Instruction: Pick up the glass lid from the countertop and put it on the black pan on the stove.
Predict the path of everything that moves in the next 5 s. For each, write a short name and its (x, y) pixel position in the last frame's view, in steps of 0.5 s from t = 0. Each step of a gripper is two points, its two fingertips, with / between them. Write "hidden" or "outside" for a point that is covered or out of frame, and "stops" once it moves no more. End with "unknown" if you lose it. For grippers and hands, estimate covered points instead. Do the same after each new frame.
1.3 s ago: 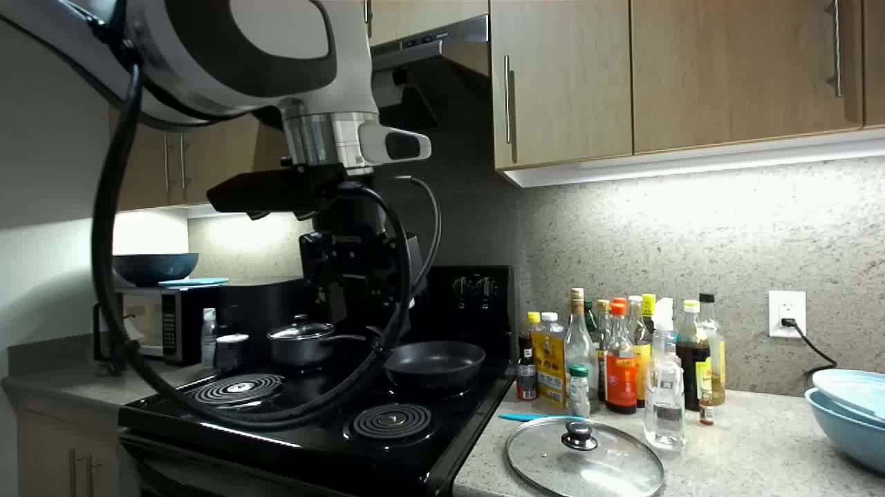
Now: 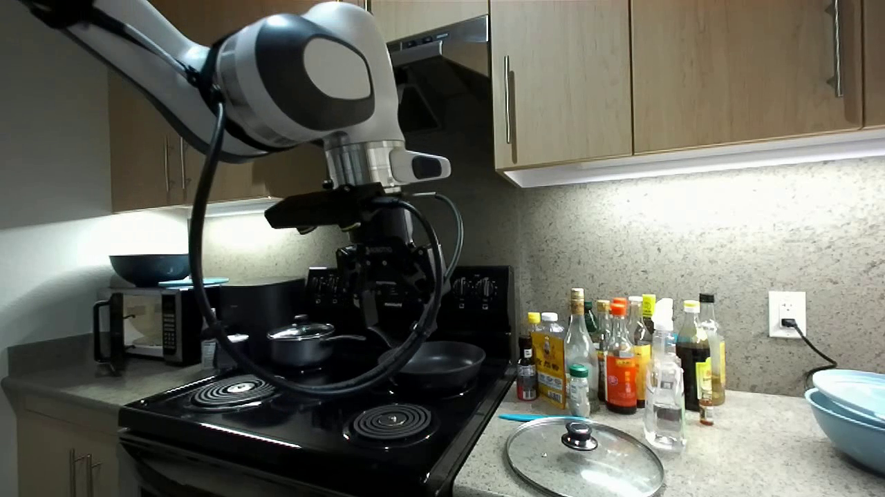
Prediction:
gripper: (427, 331)/(374, 325) (441, 346)/(390, 341) (461, 362)/(414, 354) (489, 390)/(446, 378) (497, 393)/(454, 380) (519, 417)/(478, 401) (532, 422)/(491, 406) (543, 411)/(503, 396) (554, 412)/(515, 399) (556, 413)/(518, 400) (572, 427)/(534, 415)

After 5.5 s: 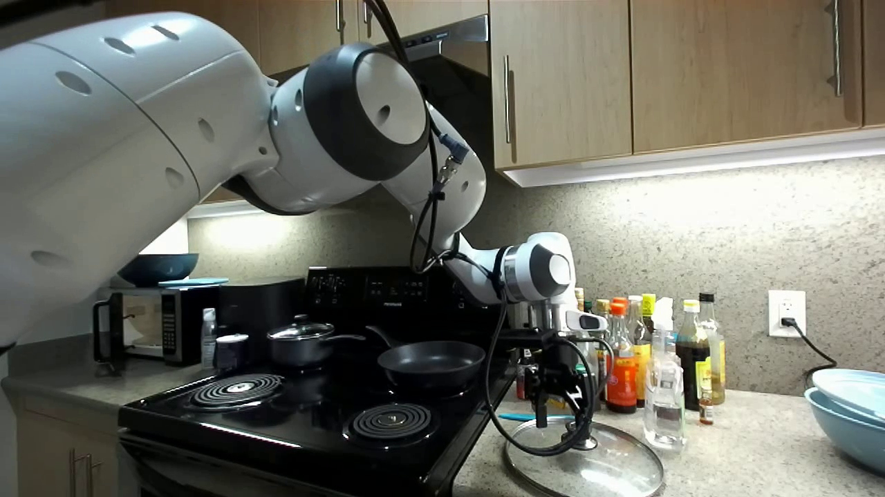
gripper: (582, 440)/(545, 429) (586, 436)/(549, 425) (595, 442)/(558, 430) (592, 436)/(555, 425) (589, 436)/(553, 426) (601, 445)/(563, 434) (612, 446)/(574, 434) (602, 438)/(578, 431) (596, 436)/(579, 431) (589, 433)/(572, 428) (592, 437)/(570, 430)

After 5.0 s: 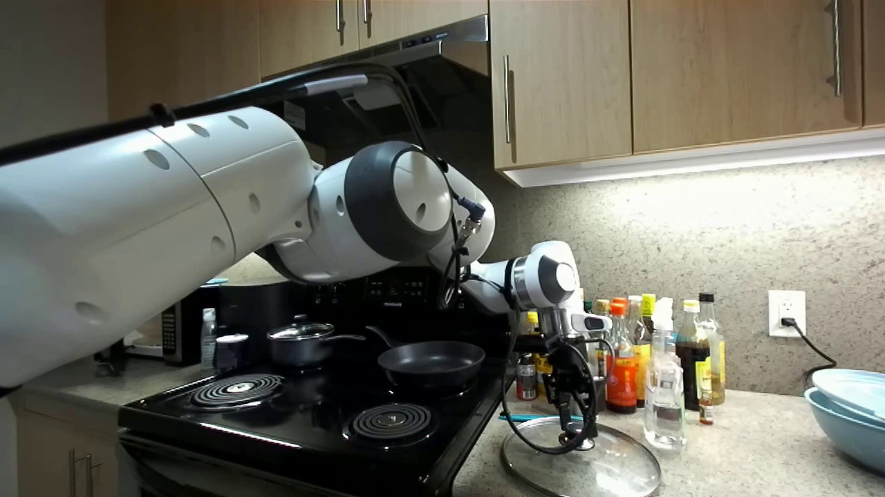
gripper: (592, 437)/(570, 430) (597, 442)/(565, 433) (592, 440)/(571, 434) (591, 440)/(570, 433) (586, 435)/(567, 426) (587, 422)/(569, 412) (585, 426)/(567, 417) (581, 433)/(552, 421) (579, 443)/(551, 430) (576, 442)/(556, 433) (577, 441)/(559, 433)

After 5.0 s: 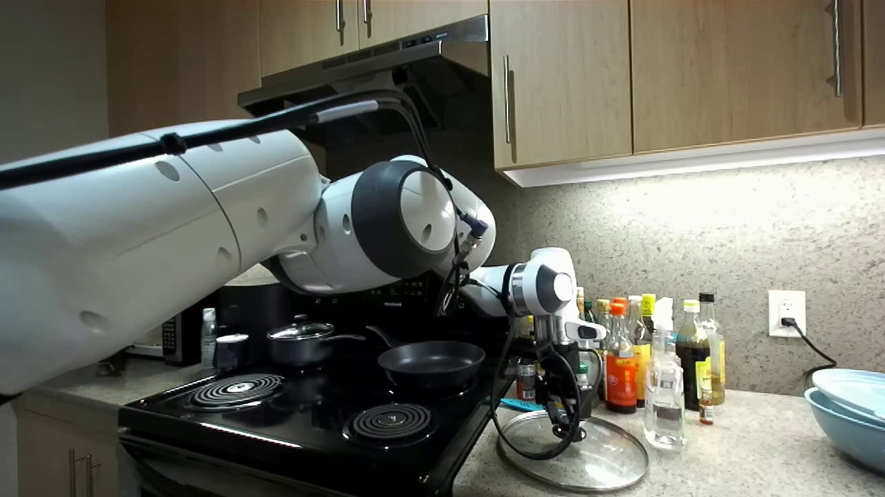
gripper: (577, 441)/(559, 433) (591, 433)/(563, 420) (596, 432)/(568, 419) (577, 425)/(550, 413) (577, 429)/(549, 418) (574, 434)/(547, 423) (572, 435)/(548, 425) (569, 433)/(553, 427) (568, 432)/(557, 428) (579, 432)/(555, 423) (593, 434)/(564, 423)

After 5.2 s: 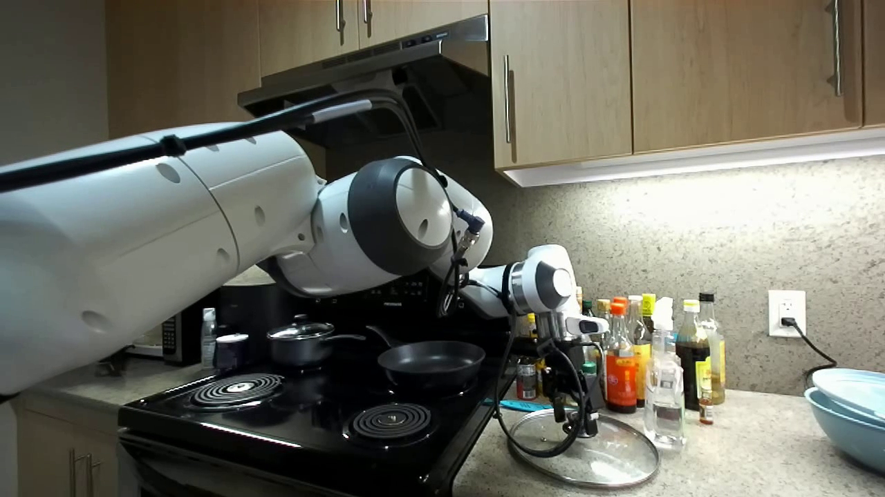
gripper: (592, 434)/(564, 423) (597, 432)/(565, 420) (596, 429)/(574, 422) (594, 429)/(573, 422) (589, 425)/(568, 418) (583, 394)/(563, 389) (586, 393)/(556, 388) (572, 411)/(540, 401) (572, 418)/(541, 406) (581, 424)/(548, 412) (586, 428)/(557, 417)

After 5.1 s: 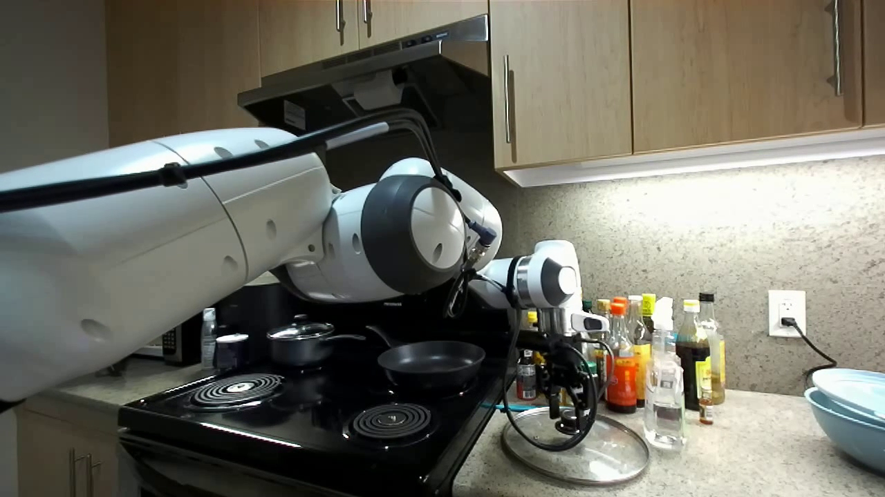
glass lid with black knob: (575, 443) (574, 431) (572, 419) (573, 406) (572, 407) (559, 408) (563, 400) (578, 390) (574, 393) (568, 369) (562, 345)
gripper: (583, 429)/(557, 419) (576, 428)/(559, 421) (574, 424)/(557, 417) (577, 391)/(561, 384) (578, 392)/(561, 386) (557, 397)/(541, 392) (564, 385)/(548, 382) (576, 373)/(559, 370) (574, 377)/(556, 373) (573, 339)/(554, 337) (558, 310)/(540, 311)

